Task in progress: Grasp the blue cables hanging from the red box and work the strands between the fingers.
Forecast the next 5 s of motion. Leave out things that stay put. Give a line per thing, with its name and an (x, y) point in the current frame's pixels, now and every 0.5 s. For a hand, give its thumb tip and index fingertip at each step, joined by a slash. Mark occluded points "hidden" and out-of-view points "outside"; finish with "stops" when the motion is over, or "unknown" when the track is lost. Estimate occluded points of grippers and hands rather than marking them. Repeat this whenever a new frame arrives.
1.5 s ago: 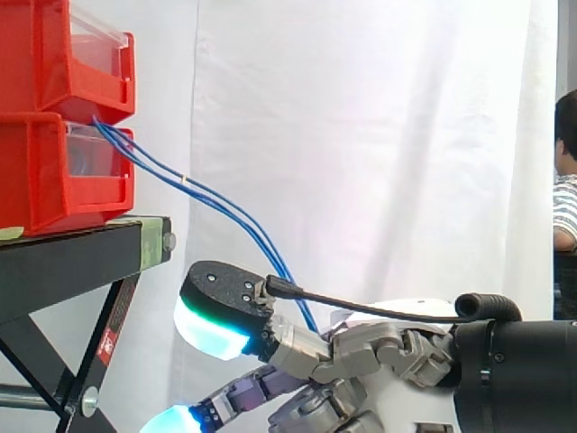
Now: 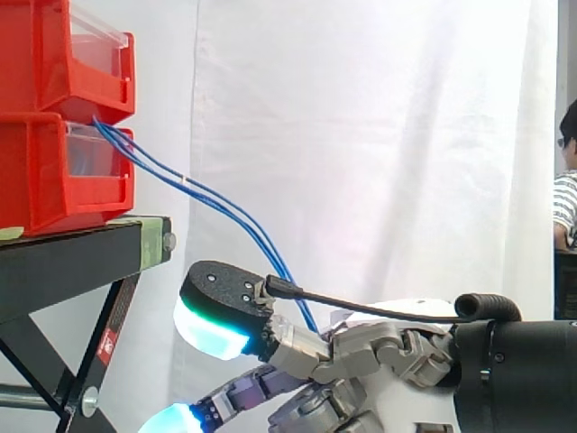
blue cable bundle: (305, 311) (325, 274) (346, 237) (348, 245) (351, 215) (349, 189) (345, 164) (340, 144) (335, 134) stops
five-fingered robot hand: (183, 327)/(144, 431) (203, 272)/(166, 390) (223, 217)/(189, 346) (237, 190)/(200, 322) (244, 132)/(197, 265) (236, 88)/(191, 213) (224, 47)/(184, 163) (211, 19)/(179, 126) (200, 16)/(178, 111) (193, 44)/(185, 110) (188, 66)/(190, 107)

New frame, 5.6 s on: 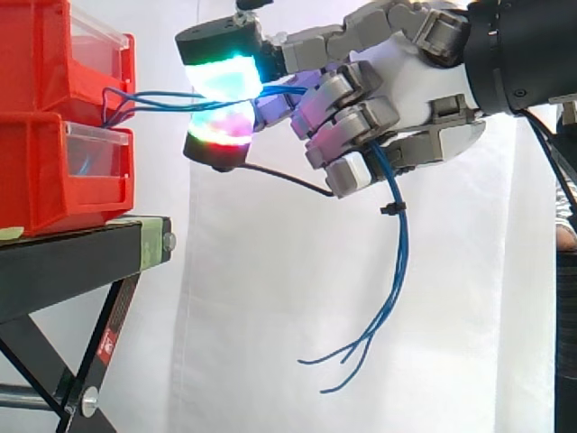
five-fingered robot hand: (195, 83)/(194, 114) (192, 79)/(189, 110) (197, 87)/(188, 116) (198, 89)/(192, 116) (200, 90)/(195, 117) (199, 96)/(186, 124) (206, 116)/(174, 129) (204, 104)/(182, 119) (200, 84)/(191, 104) (195, 59)/(200, 85) (202, 78)/(188, 116)

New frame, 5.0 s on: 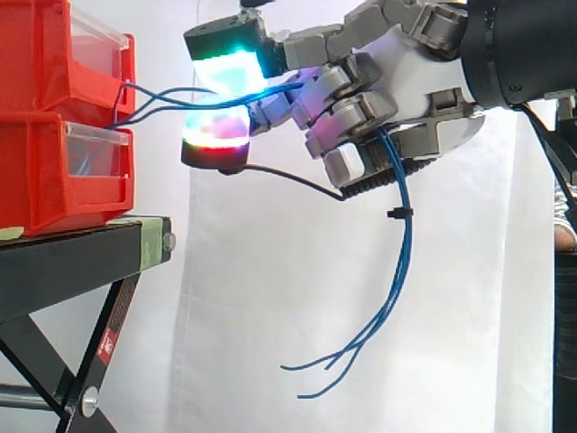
blue cable bundle: (337, 134) (337, 134) (336, 123) (332, 114) (326, 108) (321, 104) (320, 104) (328, 114) (327, 113) stops
five-fingered robot hand: (202, 78)/(188, 116) (197, 76)/(193, 110) (197, 84)/(187, 94) (193, 76)/(175, 73) (187, 51)/(168, 44) (196, 22)/(188, 18) (212, 0)/(210, 7) (207, 0)/(189, 44) (203, 0)/(200, 36) (196, 6)/(203, 34) (185, 17)/(199, 38)

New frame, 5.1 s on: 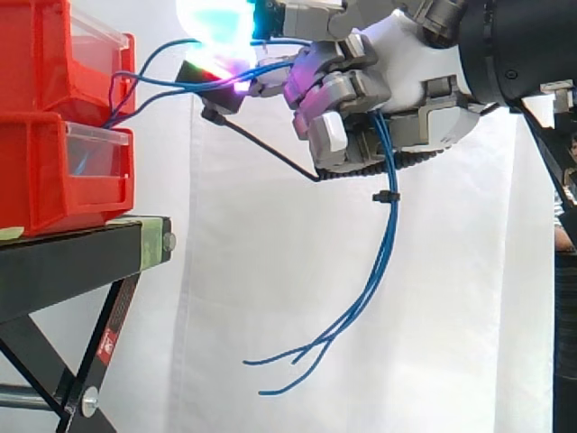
five-fingered robot hand: (183, 19)/(198, 39) (184, 11)/(203, 32) (184, 11)/(203, 32) (189, 1)/(206, 28) (203, 0)/(200, 38) (201, 0)/(194, 43) (190, 1)/(196, 37) (186, 3)/(202, 27) (190, 2)/(207, 24) (193, 1)/(209, 25) (189, 4)/(206, 30)

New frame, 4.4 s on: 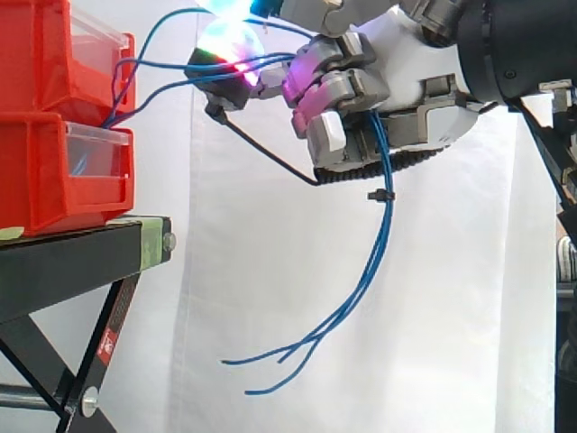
blue cable bundle: (317, 109) (318, 110) (319, 110) (319, 110) (319, 110) (318, 109) (316, 107) (313, 105) (303, 102) (279, 126) (277, 138)
five-fingered robot hand: (194, 0)/(210, 24) (190, 3)/(207, 29) (186, 6)/(204, 34) (201, 4)/(195, 43) (207, 0)/(189, 50) (196, 1)/(191, 46) (188, 2)/(194, 40) (181, 3)/(198, 35) (170, 4)/(188, 30) (137, 23)/(162, 55) (125, 38)/(153, 71)

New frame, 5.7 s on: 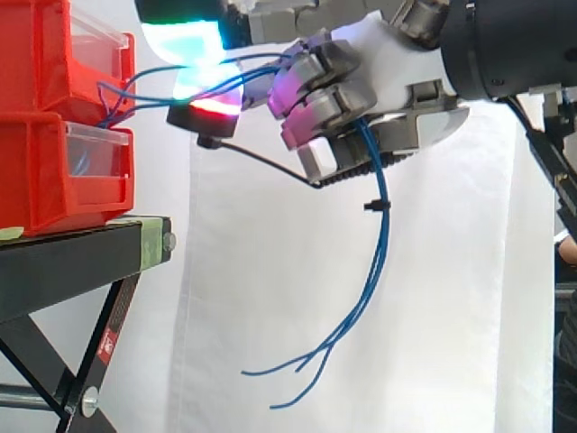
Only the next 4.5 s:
blue cable bundle: (314, 116) (300, 59) (289, 29) (292, 49) (304, 51) (309, 14) (307, 33) (279, 51) (249, 36) (257, 157)
five-fingered robot hand: (151, 42)/(183, 72) (143, 16)/(169, 27) (142, 0)/(161, 0) (152, 0)/(171, 0) (144, 0)/(166, 0) (124, 0)/(139, 0) (125, 0)/(143, 0) (105, 3)/(128, 15) (78, 9)/(97, 44) (82, 20)/(103, 56)

